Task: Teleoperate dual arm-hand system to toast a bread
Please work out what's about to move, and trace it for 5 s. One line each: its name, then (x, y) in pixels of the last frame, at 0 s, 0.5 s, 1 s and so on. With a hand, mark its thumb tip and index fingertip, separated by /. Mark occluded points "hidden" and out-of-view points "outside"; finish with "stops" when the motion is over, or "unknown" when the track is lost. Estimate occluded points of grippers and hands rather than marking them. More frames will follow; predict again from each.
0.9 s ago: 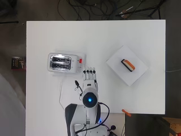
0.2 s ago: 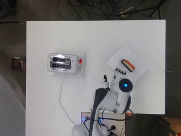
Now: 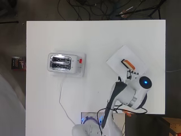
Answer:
bread slice with orange crust: (129, 65) (129, 65) (127, 63) hidden hidden (116, 62) (80, 59) (61, 57) (63, 57) (60, 59) (60, 60)
five-fingered robot hand: (119, 77)/(128, 70) (127, 69)/(132, 63) (127, 67)/(132, 63) (127, 66)/(131, 61) (128, 65)/(132, 60) (115, 64)/(118, 59) (80, 62)/(81, 56) (62, 60)/(61, 54) (64, 60)/(64, 54) (66, 62)/(66, 55) (74, 61)/(78, 54)

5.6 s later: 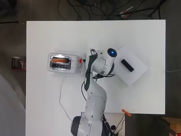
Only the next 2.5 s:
five-fingered robot hand: (84, 60)/(92, 54) (83, 61)/(91, 55) (83, 61)/(91, 55) (84, 61)/(91, 54) (84, 60)/(91, 53) (81, 59)/(88, 53)

